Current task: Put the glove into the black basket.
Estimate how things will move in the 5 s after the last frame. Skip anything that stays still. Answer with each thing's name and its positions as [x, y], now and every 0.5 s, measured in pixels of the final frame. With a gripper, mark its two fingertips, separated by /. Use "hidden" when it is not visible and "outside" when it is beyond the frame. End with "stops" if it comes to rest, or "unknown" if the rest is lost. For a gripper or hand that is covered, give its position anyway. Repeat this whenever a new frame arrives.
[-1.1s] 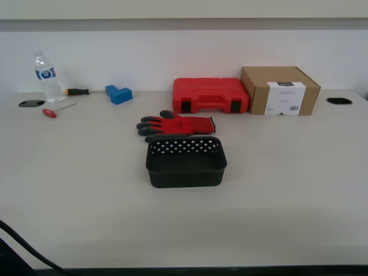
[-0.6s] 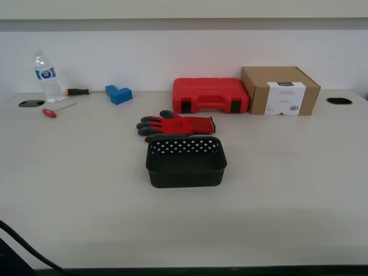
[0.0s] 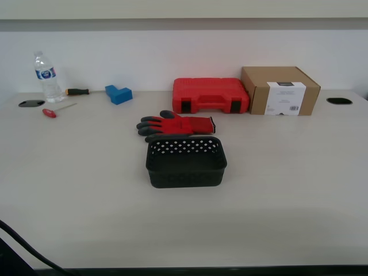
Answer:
robot's right gripper: outside outside [237, 9]/[237, 9] [197, 81]/[197, 81] [185, 103]/[185, 103] [191, 108]/[191, 108] [196, 109]/[197, 109] [193, 110]/[209, 111] [200, 123]/[217, 122] [200, 116]/[215, 115] [198, 125]/[206, 124]

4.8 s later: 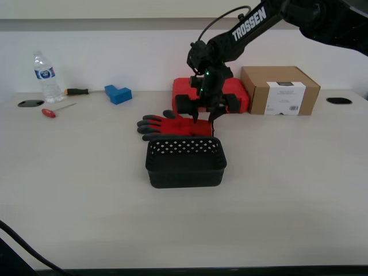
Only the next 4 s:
red and black glove: [174, 126] [174, 126] [173, 126] [174, 123] [180, 107] [186, 101] [192, 111] [194, 148] [194, 156]
robot's right gripper: [194, 121]/[206, 120] [208, 128]/[215, 127] [201, 128]/[208, 128] [204, 130]/[205, 130] [199, 88]/[199, 88] [182, 55]/[182, 55] [188, 65]/[188, 65] [176, 150]/[176, 150] [172, 143]/[176, 143]

